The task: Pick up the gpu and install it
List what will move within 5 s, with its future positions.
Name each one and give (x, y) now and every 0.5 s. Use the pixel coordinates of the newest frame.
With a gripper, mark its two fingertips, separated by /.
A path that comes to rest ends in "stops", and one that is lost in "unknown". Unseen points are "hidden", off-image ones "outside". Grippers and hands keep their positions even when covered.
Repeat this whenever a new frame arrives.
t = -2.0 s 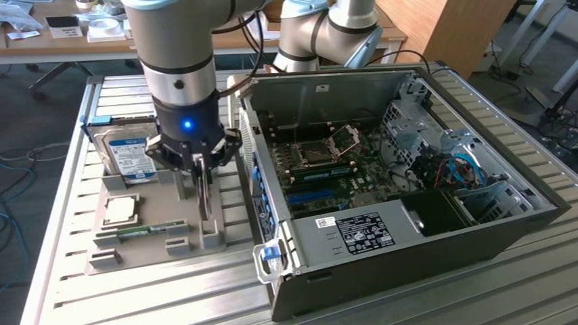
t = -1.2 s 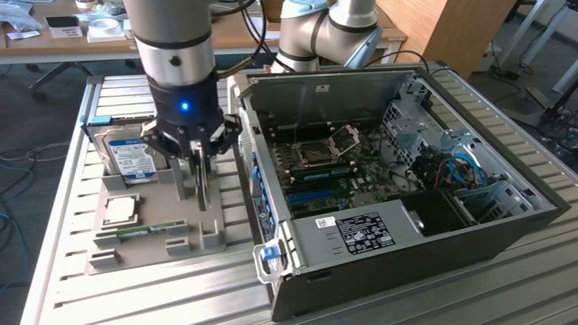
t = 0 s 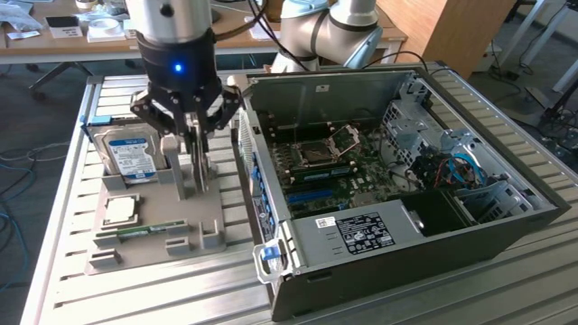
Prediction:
graphics card: (197, 154) (196, 144) (195, 134) (194, 127) (193, 120) (193, 113) (195, 111) (201, 110) (209, 109) (219, 109) (229, 108)
gripper: (205, 151)/(193, 152) (204, 142)/(191, 143) (202, 131)/(189, 132) (199, 111)/(186, 112) (199, 111)/(186, 112) (200, 110)/(186, 112) (203, 110)/(189, 111) (208, 110)/(195, 111) (216, 109)/(202, 110) (225, 108)/(211, 109) (234, 106)/(221, 107)

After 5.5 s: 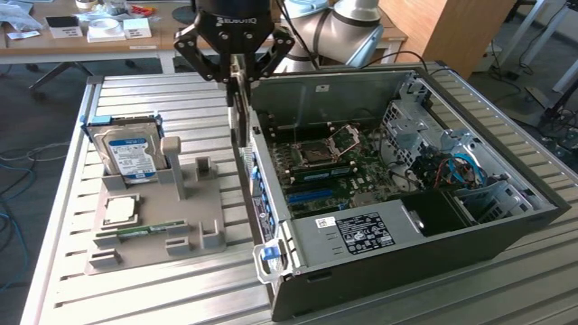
graphics card: (240, 107) (251, 106) (261, 105) (272, 104) (281, 103) (288, 103) (296, 102) (303, 102) (309, 101) (313, 101) (317, 101)
gripper: (245, 105)/(232, 106) (256, 104)/(244, 105) (266, 102)/(254, 103) (274, 101)/(262, 102) (282, 100)/(270, 101) (290, 100)/(278, 100) (297, 99)/(286, 100) (304, 98)/(293, 99) (310, 97)/(298, 98) (315, 97)/(304, 97) (321, 96)/(310, 97)

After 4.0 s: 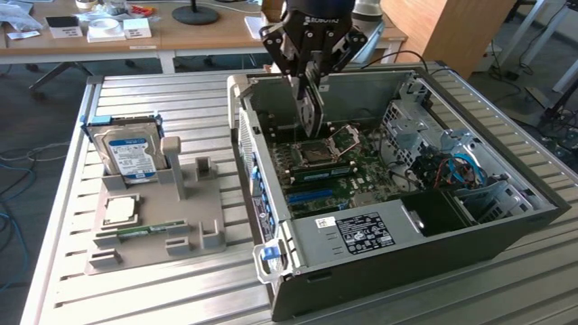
graphics card: (309, 101) (313, 101) (317, 101) (321, 100) (324, 100) (327, 100) (330, 99) (332, 98) stops
gripper: (310, 97)/(298, 98) (315, 97)/(304, 97) (321, 96)/(310, 97) (322, 96)/(311, 97) (322, 96)/(311, 97) (326, 95)/(315, 96) (332, 95)/(321, 96) stops

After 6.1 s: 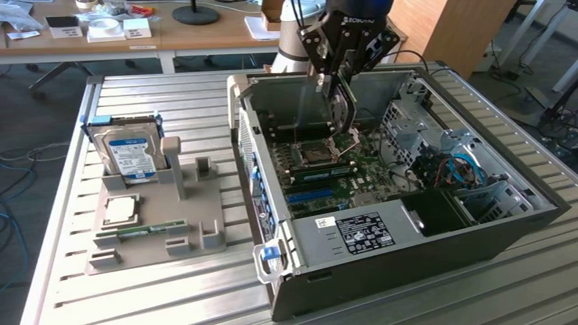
graphics card: (340, 98) (340, 98) (341, 98) (341, 98) (342, 98) (343, 98) (346, 97) (348, 97) (351, 97) (354, 97) (357, 96)
gripper: (339, 94)/(328, 95) (339, 94)/(329, 95) (340, 94)/(329, 95) (341, 94)/(330, 95) (342, 94)/(331, 95) (342, 94)/(331, 95) (342, 94)/(332, 95) (345, 94)/(334, 94) (349, 93)/(339, 94) (353, 93)/(343, 94) (356, 93)/(346, 93)

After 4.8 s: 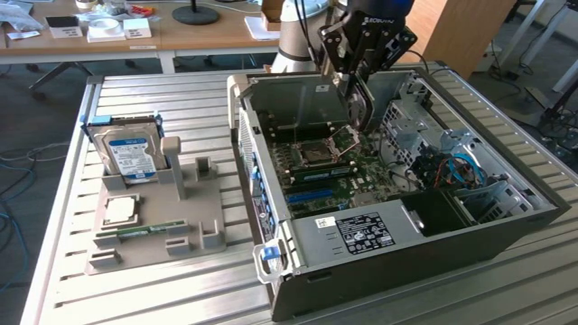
graphics card: (356, 97) (358, 96) (360, 96) (362, 96) (363, 96) (366, 95) (367, 95) (369, 95) (372, 95) (375, 94) (378, 94)
gripper: (355, 93)/(345, 93) (358, 92)/(348, 93) (360, 92)/(350, 93) (361, 92)/(351, 93) (364, 92)/(354, 93) (366, 92)/(356, 92) (366, 92)/(356, 92) (368, 91)/(358, 92) (372, 91)/(362, 92) (379, 91)/(369, 91) (382, 90)/(372, 91)

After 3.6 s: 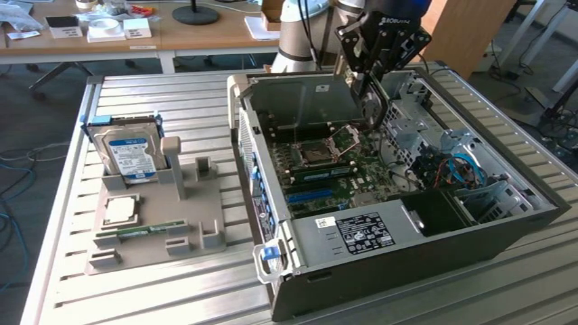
graphics card: (369, 95) (372, 95) (375, 94) (378, 94) (381, 94) (383, 94) (385, 94) (387, 94) stops
gripper: (369, 91)/(359, 92) (374, 91)/(364, 92) (380, 90)/(370, 91) (382, 90)/(372, 91) (382, 90)/(372, 91) (383, 90)/(373, 91) (386, 90)/(376, 91) stops

